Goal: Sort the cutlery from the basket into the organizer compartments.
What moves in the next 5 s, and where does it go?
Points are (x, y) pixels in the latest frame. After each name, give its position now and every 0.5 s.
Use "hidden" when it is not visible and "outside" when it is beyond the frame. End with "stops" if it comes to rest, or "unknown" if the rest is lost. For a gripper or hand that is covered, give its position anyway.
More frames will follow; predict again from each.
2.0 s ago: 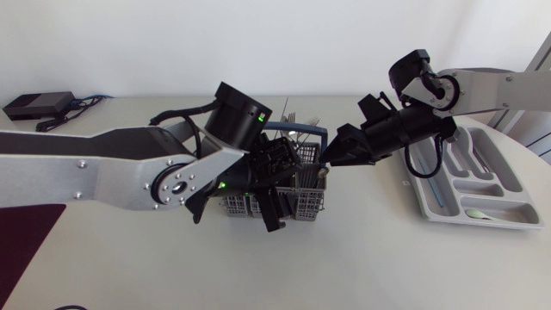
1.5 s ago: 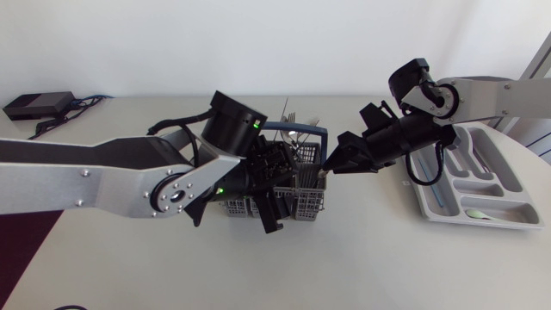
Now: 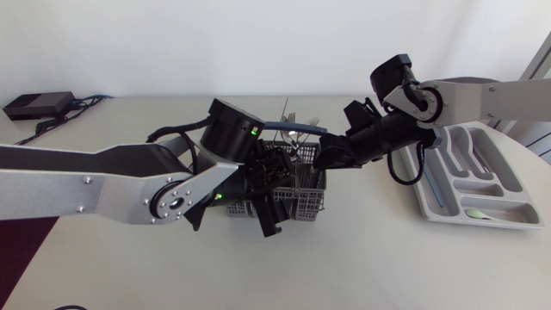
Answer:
grey cutlery basket with blue handle: (274, 178) (274, 177) (275, 177) (275, 176) (278, 176) (283, 176) (289, 176) stops
small metal spoon: (313, 181) (313, 180) (312, 179) (312, 179) (315, 178) (317, 178) (319, 178) (325, 176) (346, 164) (428, 153) (490, 182)
robot's left gripper: (281, 185) (279, 188) (279, 187) (278, 189) (276, 187) (275, 186) (277, 188) (277, 188) (275, 187) (270, 186) (269, 188)
robot's right gripper: (321, 165) (317, 165) (315, 169) (324, 169) (327, 165) (327, 165) (322, 164) (331, 162) (356, 149) (445, 123) (505, 168)

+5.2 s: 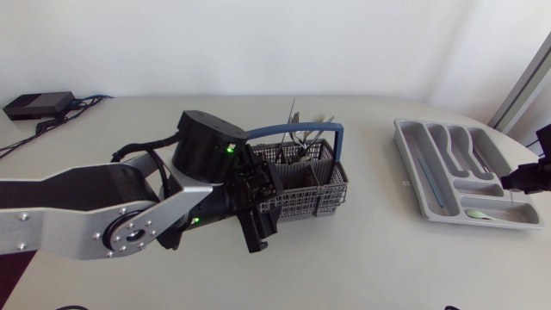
small metal spoon: (511, 197) (506, 210) (496, 216) stops
robot's left gripper: (269, 191) (269, 193) (263, 186) (224, 166) (248, 182) (281, 166) (295, 161) (295, 158) (296, 161) (291, 151) (282, 140)
robot's right gripper: (510, 181) (504, 198) (488, 205) (470, 166) (424, 170) (417, 169) (414, 177) (414, 180) (413, 183) (412, 182) (410, 172)

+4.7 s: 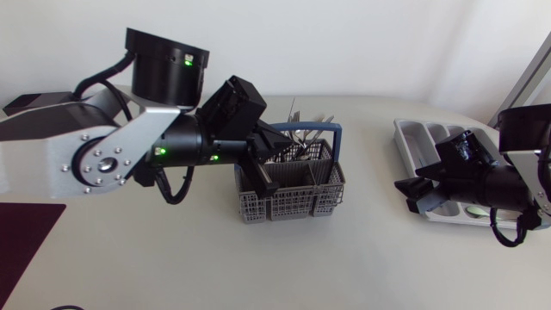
metal fork: (293, 155) (297, 154) (315, 179) (326, 186) (336, 193) (336, 197) (352, 197) (388, 176) (428, 152) (461, 133) (467, 139)
robot's left gripper: (284, 145) (289, 138) (307, 159) (325, 166) (330, 168) (329, 170) (320, 132) (290, 101) (265, 113) (260, 118) (260, 118)
robot's right gripper: (410, 179) (406, 173) (381, 179) (356, 194) (340, 197) (337, 199) (351, 209) (416, 180) (464, 134) (467, 133) (477, 134)

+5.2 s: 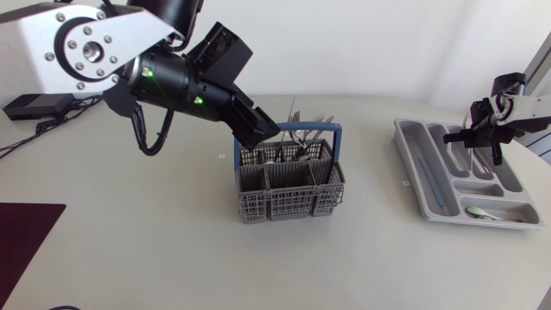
grey cutlery basket with blue handle: (289, 176) (289, 176) (289, 176) (289, 176) (289, 176) (289, 176) (290, 176) (287, 179) (281, 182) (276, 185) (281, 189)
metal fork: (469, 141) (466, 147) (460, 154) (458, 154) (458, 154) hidden hidden hidden hidden hidden hidden
metal fork: (295, 139) (295, 139) (295, 139) (295, 139) (295, 139) (295, 139) (295, 139) (285, 142) (269, 146) (252, 150) (247, 155)
robot's left gripper: (260, 118) (256, 118) (235, 111) (204, 120) (202, 131) (221, 135) (234, 139) (230, 165) (236, 207) (210, 173) (229, 208)
robot's right gripper: (472, 144) (467, 153) (465, 157) (448, 130) (391, 146) (351, 183) (332, 201) (336, 186) (321, 159) (337, 178) (328, 217)

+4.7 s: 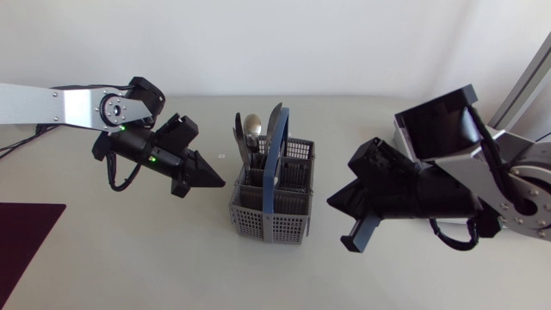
grey cutlery basket with blue handle: (274, 187) (286, 190) (291, 189) (296, 185) (298, 182) (295, 181) (289, 181) (285, 181) (281, 181) (277, 180) (274, 178)
metal fork: (245, 152) (249, 158) (249, 159) (251, 159) (252, 159) (251, 165) (250, 176) (250, 180) (250, 184) stops
robot's left gripper: (217, 185) (241, 216) (210, 183) (219, 151) (247, 139) (248, 151) (228, 176) (213, 182) (221, 196) (215, 204) (196, 190)
robot's right gripper: (334, 203) (326, 223) (328, 232) (342, 204) (339, 205) (346, 197) (350, 179) (359, 165) (349, 181) (327, 161) (338, 167)

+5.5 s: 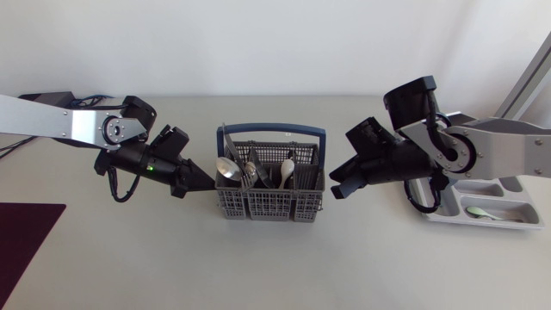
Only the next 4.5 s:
metal fork: (245, 185) (247, 185) (247, 185) (247, 185) (246, 185) (246, 185) (243, 182) (237, 171) (216, 134) (203, 98)
robot's left gripper: (213, 188) (202, 178) (208, 188) (233, 186) (242, 192) (246, 188) (244, 185) (227, 172) (201, 122) (149, 56)
robot's right gripper: (335, 176) (343, 180) (348, 178) (351, 183) (353, 187) (353, 188) (353, 189) (351, 190) (346, 192) (347, 178)

